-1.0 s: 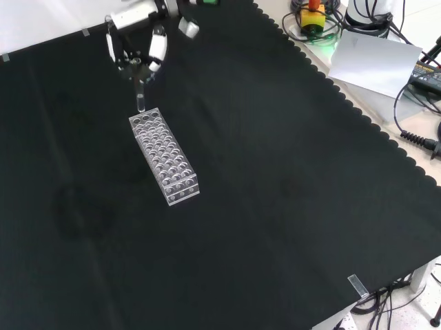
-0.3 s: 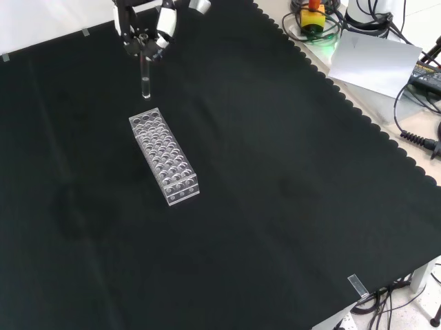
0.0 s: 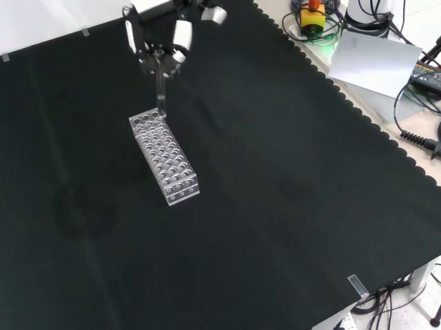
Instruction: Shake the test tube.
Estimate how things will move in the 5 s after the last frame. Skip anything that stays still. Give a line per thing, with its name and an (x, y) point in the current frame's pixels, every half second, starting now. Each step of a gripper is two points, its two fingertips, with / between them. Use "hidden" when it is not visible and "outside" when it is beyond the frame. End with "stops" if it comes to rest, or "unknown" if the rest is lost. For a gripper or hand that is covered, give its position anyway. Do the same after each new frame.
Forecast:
clear glass test tube: (161, 85) (176, 100) (162, 75) (142, 39) (142, 36) (152, 59) (163, 83) (156, 80) (141, 51) (134, 34) (139, 57)
robot gripper: (154, 72)/(165, 71) (171, 87)/(181, 86) (156, 64)/(167, 63) (136, 28)/(146, 26) (136, 25)/(147, 23) (147, 48)/(157, 46) (157, 71)/(167, 70) (151, 70)/(161, 69) (136, 43)/(146, 42) (128, 27)/(138, 26) (133, 49)/(143, 48)

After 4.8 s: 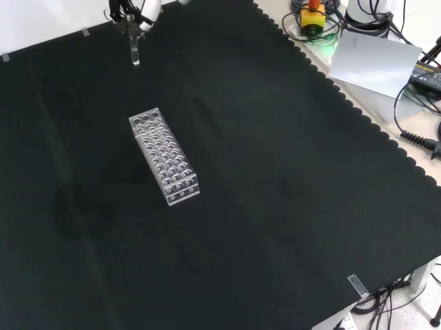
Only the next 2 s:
clear glass test tube: (133, 41) (148, 81) (161, 101) (146, 77) (134, 58)
robot gripper: (127, 34)/(137, 32) (142, 72)/(152, 71) (155, 91)/(165, 90) (141, 68)/(151, 67) (129, 49)/(139, 48)

